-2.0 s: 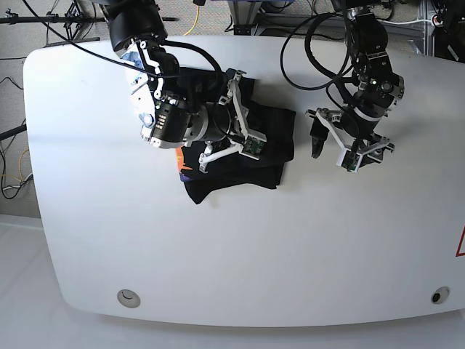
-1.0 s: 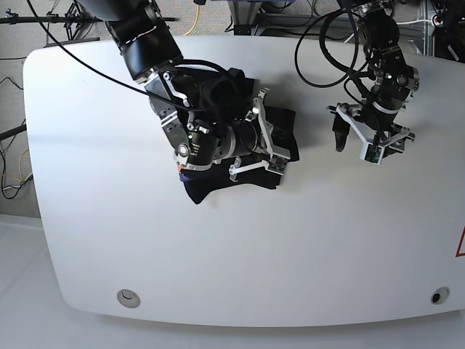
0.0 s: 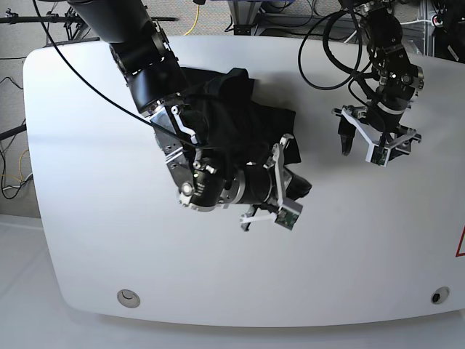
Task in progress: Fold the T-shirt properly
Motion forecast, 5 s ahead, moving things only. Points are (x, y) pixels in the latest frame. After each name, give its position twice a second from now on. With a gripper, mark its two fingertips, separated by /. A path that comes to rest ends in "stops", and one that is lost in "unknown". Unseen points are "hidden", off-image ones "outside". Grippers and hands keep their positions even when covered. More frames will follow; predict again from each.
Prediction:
black T-shirt with orange print: (232, 133) (232, 133) (232, 133) (232, 133) (232, 133) (235, 133) (230, 141) (223, 153) (223, 161) (222, 169) (224, 173)
robot's left gripper: (376, 169)/(346, 160) (333, 185)/(303, 172) (259, 172)/(233, 149) (221, 134)/(199, 108) (238, 120)/(214, 97) (273, 130)/(249, 113) (280, 150)/(255, 133) (284, 181)/(259, 163) (283, 206)/(257, 188) (283, 216)/(257, 198) (294, 246)/(264, 225)
robot's right gripper: (302, 190)/(301, 192) (228, 213)/(227, 214) (194, 208)/(193, 209) (193, 199)/(192, 200) (203, 192)/(201, 193) (196, 180)/(195, 181) (180, 172)/(179, 173) (167, 161)/(166, 162) (163, 139)/(162, 140) (142, 125)/(141, 126) (142, 108)/(141, 109)

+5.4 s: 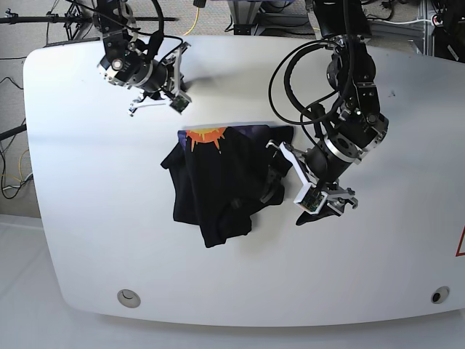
black T-shirt with orange print: (226, 177) (226, 177) (227, 185) (227, 196) (221, 209) (213, 219) stops
robot's left gripper: (295, 226)/(265, 206) (343, 198)/(313, 185) (390, 157)/(361, 151) (401, 139)/(372, 135) (400, 138)/(371, 134) (417, 134)/(389, 131) (450, 121)/(423, 122) outside/(462, 92) outside outside/(452, 20) outside
robot's right gripper: (181, 91)/(181, 92) (217, 100)/(216, 102) (242, 124)/(241, 126) (254, 148)/(253, 150) (243, 162)/(243, 163) (154, 183)/(153, 184) (84, 155)/(83, 156) (29, 115)/(28, 116) (16, 75)/(15, 75) (22, 40)/(21, 40) (47, 12)/(46, 12)

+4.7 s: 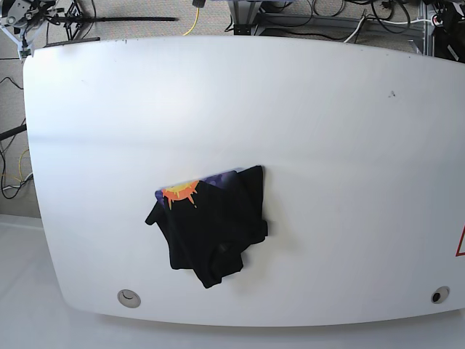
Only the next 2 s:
robot's left gripper: outside/(434, 5) outside outside/(336, 8) outside/(294, 1) (342, 17)/(320, 14)
robot's right gripper: (32, 26)/(31, 26) (60, 4)/(59, 4) (117, 0)/(116, 0) outside outside

